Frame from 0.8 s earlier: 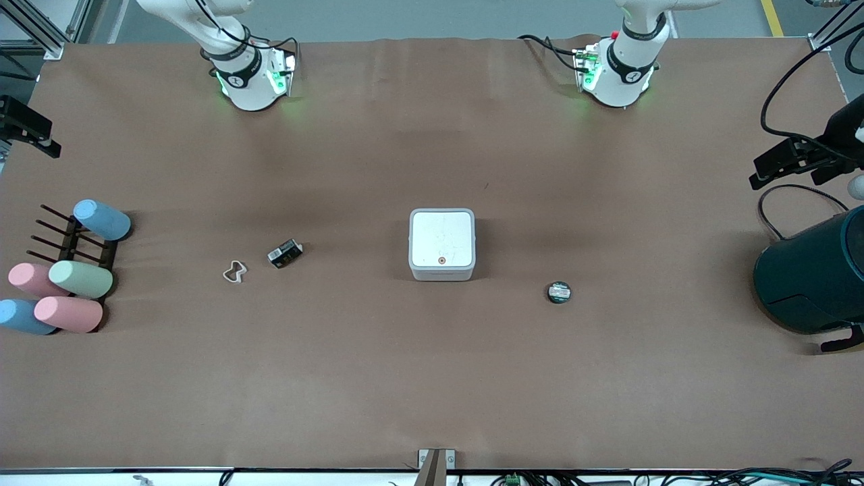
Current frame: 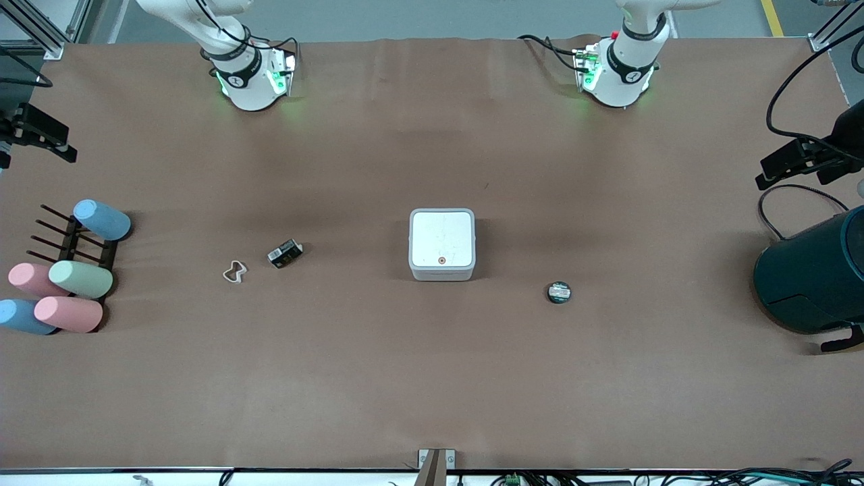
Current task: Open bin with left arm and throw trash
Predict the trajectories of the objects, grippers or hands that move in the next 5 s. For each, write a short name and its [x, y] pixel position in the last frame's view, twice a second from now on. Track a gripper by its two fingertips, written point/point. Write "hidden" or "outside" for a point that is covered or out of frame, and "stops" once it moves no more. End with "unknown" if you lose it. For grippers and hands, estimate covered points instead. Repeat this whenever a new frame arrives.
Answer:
small black packet: [285, 252] [285, 252] [285, 252] [285, 252] [285, 252] [285, 252] [285, 252] [295, 248] [350, 237] [417, 233] [445, 236]
robot's left gripper: [760, 185]/[817, 180] [692, 164]/[747, 162] [544, 188]/[576, 194] [483, 254]/[483, 254] [448, 259]/[449, 259] [443, 266]/[443, 266] [455, 268]/[455, 268] [474, 270]/[474, 270] [522, 290]/[540, 291] [529, 284]/[566, 288] [546, 288]/[582, 293]
robot's right gripper: [13, 163]/[74, 158] [70, 188]/[124, 185] [166, 227]/[209, 232] [239, 228]/[274, 239] [276, 235]/[305, 248] [278, 246]/[297, 256] [280, 253]/[285, 256] [285, 249]/[291, 252] [340, 237]/[347, 240] [428, 234]/[434, 237] [438, 243]/[445, 246]

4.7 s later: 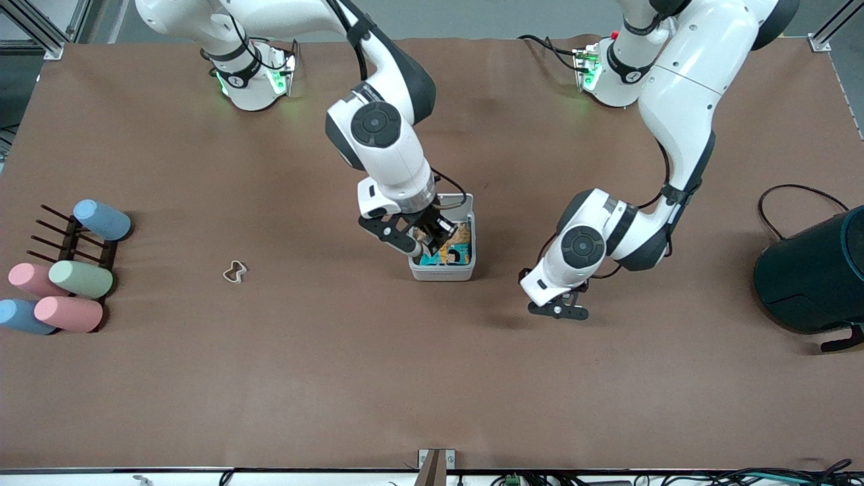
small black packet: [439, 234] [448, 237] [457, 240] [463, 242] hidden hidden hidden hidden [463, 242] stops
white bent loop: [235, 273] [235, 273] [235, 273] [235, 273] [235, 273] [235, 273] [260, 271] [302, 268] [344, 265] [394, 257] [416, 253]
robot's left gripper: [531, 284]/[567, 289] [550, 289]/[585, 294] [548, 288]/[576, 293] [541, 290]/[562, 294] [480, 267]/[503, 271] [431, 239]/[458, 242] [460, 267]/[500, 265] [563, 276]/[609, 271] [637, 237]/[689, 235] [733, 192]/[793, 192] [739, 175]/[798, 173]
robot's right gripper: [434, 236]/[440, 240] [434, 242]/[448, 249] [407, 231]/[440, 251] [259, 254]/[293, 272] [224, 250]/[256, 259] [212, 259]/[241, 269] [228, 264]/[243, 268] [242, 273]/[247, 276] [334, 265]/[336, 267] [410, 243]/[413, 245] [415, 238]/[431, 248]

